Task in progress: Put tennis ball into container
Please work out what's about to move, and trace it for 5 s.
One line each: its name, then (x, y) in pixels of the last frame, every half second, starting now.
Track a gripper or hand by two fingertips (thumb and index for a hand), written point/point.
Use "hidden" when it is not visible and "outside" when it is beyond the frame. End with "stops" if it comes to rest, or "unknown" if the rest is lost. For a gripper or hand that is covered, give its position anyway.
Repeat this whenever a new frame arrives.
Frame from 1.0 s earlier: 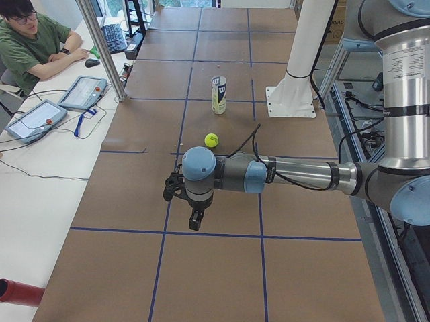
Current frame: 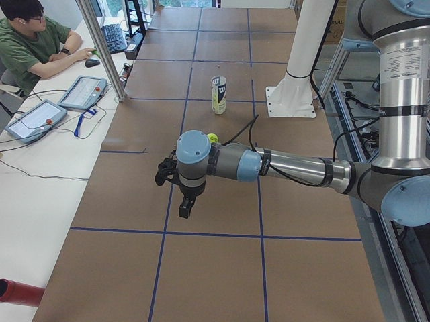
yellow tennis ball: (211, 140) hidden hidden hidden (211, 140) (211, 140) (211, 140) (211, 140) (211, 139) (211, 131) (205, 104)
black robot gripper: (183, 217)/(185, 213) (169, 203)/(172, 199) (175, 185)/(177, 180) (191, 165)/(193, 160) (202, 152)/(203, 147) (207, 148)/(207, 142) (212, 144)/(211, 137) (213, 144)/(212, 137) (214, 145)/(212, 138) (214, 138)/(213, 130) (208, 111)/(206, 103)
human hand on the left: (54, 52)/(48, 59) (54, 52)/(48, 59) (64, 49)/(62, 56) (81, 46)/(84, 51) (90, 44)/(96, 49) stops

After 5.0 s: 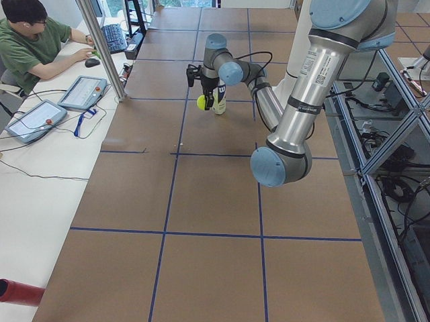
yellow tennis ball: (204, 103) (209, 88) (214, 74) (217, 77) (218, 81) hidden hidden (218, 84) stops
black robot gripper: (208, 109)/(206, 102) (213, 94)/(210, 87) (217, 79)/(214, 72) (220, 77)/(217, 70) (214, 87)/(210, 80) (196, 105)/(194, 100) (179, 124)/(178, 120) (167, 173)/(167, 168) (178, 217)/(178, 213) (187, 234)/(188, 230) (188, 237)/(188, 232)
human hand on the left: (91, 44)/(95, 49) outside outside outside outside outside outside (44, 51)/(47, 58) (49, 52)/(48, 60) (53, 53)/(49, 61) (53, 54)/(49, 61)
human hand on the right: (89, 51)/(96, 50) (88, 51)/(95, 49) (87, 50)/(93, 48) (87, 50)/(93, 48) (87, 50)/(94, 48) (88, 51)/(94, 48) (88, 51)/(94, 49) (83, 50)/(89, 47) (62, 46)/(67, 48) (51, 45)/(55, 49) (51, 47)/(55, 51)

